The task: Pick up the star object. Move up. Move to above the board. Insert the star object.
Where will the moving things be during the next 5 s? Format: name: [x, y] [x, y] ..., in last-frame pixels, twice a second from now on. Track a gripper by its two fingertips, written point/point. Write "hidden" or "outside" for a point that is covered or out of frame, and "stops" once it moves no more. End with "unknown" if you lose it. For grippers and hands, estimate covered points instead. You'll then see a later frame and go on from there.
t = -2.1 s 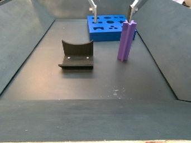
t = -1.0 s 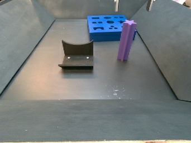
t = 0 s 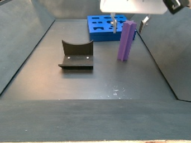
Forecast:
purple star peg: [126, 41] [129, 41] [131, 41] [131, 40] [133, 38] [134, 32] [137, 24] [141, 16] [141, 8] [135, 4] [130, 0]
gripper: [116, 32]/[138, 33] [118, 39]/[139, 40] [125, 41]/[134, 41] [125, 41]/[135, 41] [126, 39]/[136, 40] [127, 32]/[137, 33] [130, 24]/[141, 25] [134, 14]/[145, 15] outside/[151, 0] outside outside

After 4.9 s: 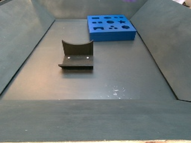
purple star peg: [130, 0] hidden hidden hidden hidden [119, 1] [122, 5] [124, 7] stops
gripper: outside outside outside outside outside outside outside [120, 3]/[127, 3] [121, 5]/[128, 5] stops

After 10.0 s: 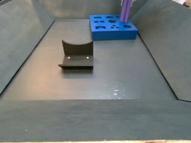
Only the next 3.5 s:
purple star peg: [126, 9] [125, 9] [124, 11] [123, 12] [124, 13] [127, 14] [131, 15] [131, 14]
blue board with shaped holes: [113, 27] [112, 27] [110, 28] [109, 29] [109, 29] [112, 29] [116, 30] [116, 29]
gripper: [123, 5]/[130, 6] [122, 5]/[129, 6] [120, 7]/[127, 8] [120, 8]/[127, 9] [119, 9]/[126, 10] [123, 12]/[130, 14] [126, 13]/[133, 15] [127, 13]/[134, 15]

